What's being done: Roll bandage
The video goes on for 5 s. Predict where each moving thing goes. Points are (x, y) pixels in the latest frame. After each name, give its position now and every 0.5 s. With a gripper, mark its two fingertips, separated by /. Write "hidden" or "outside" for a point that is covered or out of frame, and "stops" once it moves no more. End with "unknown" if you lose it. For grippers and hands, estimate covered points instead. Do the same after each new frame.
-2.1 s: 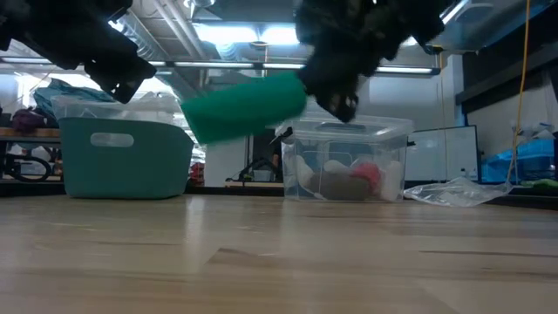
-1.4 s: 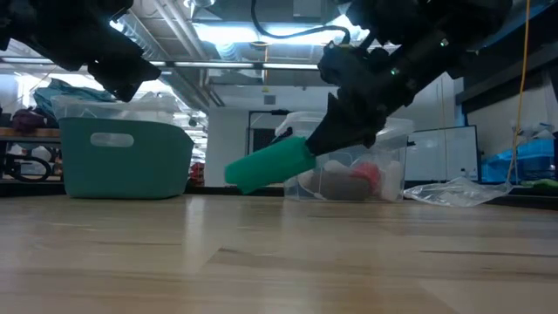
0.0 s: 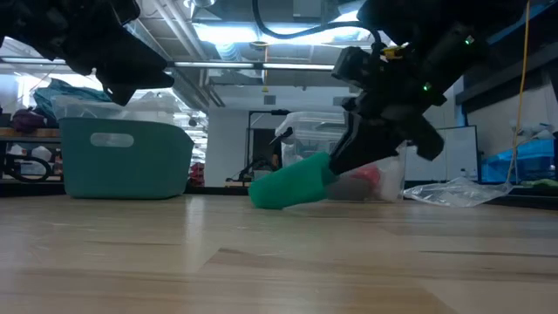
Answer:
green bandage roll: (292, 181) (298, 184) (305, 190) (305, 194) stops
robot's left gripper: (173, 82)/(166, 68) (173, 82)/(166, 68) (173, 82)/(166, 68) (173, 82)/(166, 68) (172, 83)/(165, 70) (170, 88)/(162, 77) stops
robot's right gripper: (327, 174)/(325, 172) (334, 179)/(329, 177) (361, 175)/(351, 184) (408, 201)/(400, 211) (465, 173)/(459, 168) (482, 167)/(475, 157) (483, 155)/(483, 147) (474, 148)/(481, 154) (467, 170)/(481, 179) (481, 193)/(500, 202) (479, 201)/(497, 209)

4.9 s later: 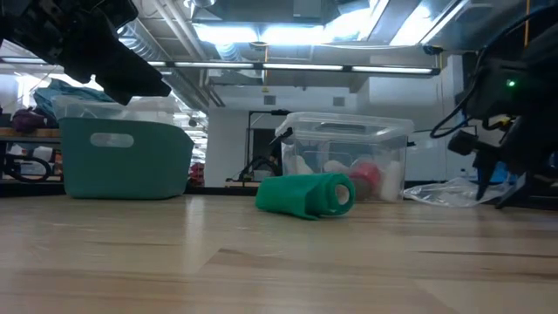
clear plastic bag: (459, 192) (454, 191) (442, 190) (438, 191) (437, 191) (434, 190) (429, 187) (425, 186) (427, 190) stops
robot's right gripper: (481, 203)/(500, 211) (470, 193)/(486, 202) (468, 199)/(484, 208) (466, 195)/(480, 205) (452, 188)/(465, 197) (445, 192)/(457, 202) (435, 186)/(444, 195) (440, 189)/(441, 189) (427, 185)/(428, 185) (424, 185)/(428, 188) (406, 158)/(414, 169)

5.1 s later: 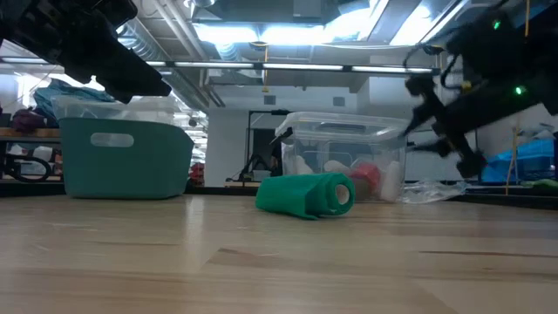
robot's right gripper: (399, 141)/(406, 152) (422, 76)/(426, 87) (446, 69)/(451, 79) (444, 94)/(450, 104) (433, 130)/(439, 140) (455, 167)/(464, 175) (476, 183)/(488, 191) (467, 185)/(479, 192) (456, 183)/(467, 191) (457, 182)/(468, 190) (448, 186)/(458, 193)

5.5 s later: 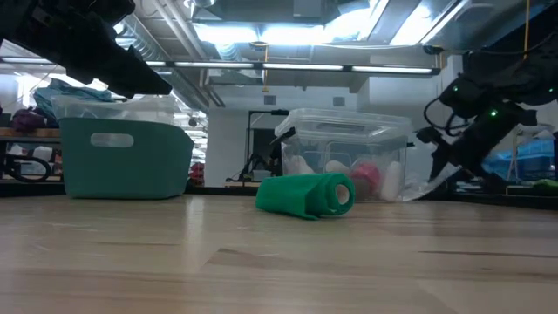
clear plastic bag: (418, 183) (414, 167) (413, 148) (421, 113) (410, 85) (391, 48) (357, 26) (314, 22) (270, 18) (252, 18) (251, 22)
robot's left gripper: (170, 89)/(160, 82) (170, 89)/(160, 82) (170, 89)/(160, 82) (170, 89)/(160, 83) (185, 58)/(176, 47) (207, 57)/(207, 43) (208, 60)/(208, 45) (207, 57)/(207, 40) (206, 55)/(205, 38) (190, 29)/(181, 5) (196, 36)/(189, 15)
robot's right gripper: (430, 185)/(436, 190) (419, 172)/(419, 172) (432, 129)/(432, 129) (440, 90)/(440, 90) (432, 61)/(432, 61) (421, 39)/(421, 39) (397, 23)/(397, 23) (352, 13)/(352, 13) outside outside outside

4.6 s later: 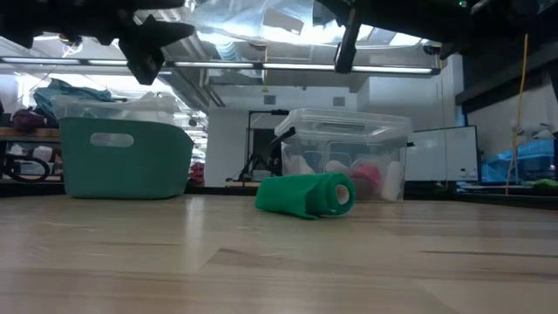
clear plastic bag: (252, 18) (250, 23) (253, 14) (255, 13) (256, 9) (255, 4) hidden (238, 56) (250, 46) stops
robot's left gripper: (193, 31)/(185, 8) (196, 36)/(189, 15) (194, 35)/(187, 12) (193, 27)/(189, 17) (190, 21)/(190, 21) (176, 6)/(176, 6) outside outside outside stops

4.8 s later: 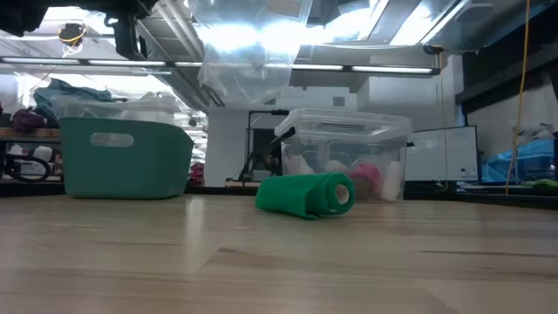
clear plastic bag: (249, 41) (249, 42) (244, 48) (238, 50) (240, 49) (245, 47) (247, 45) (242, 49) (239, 50) (238, 50) (245, 46)

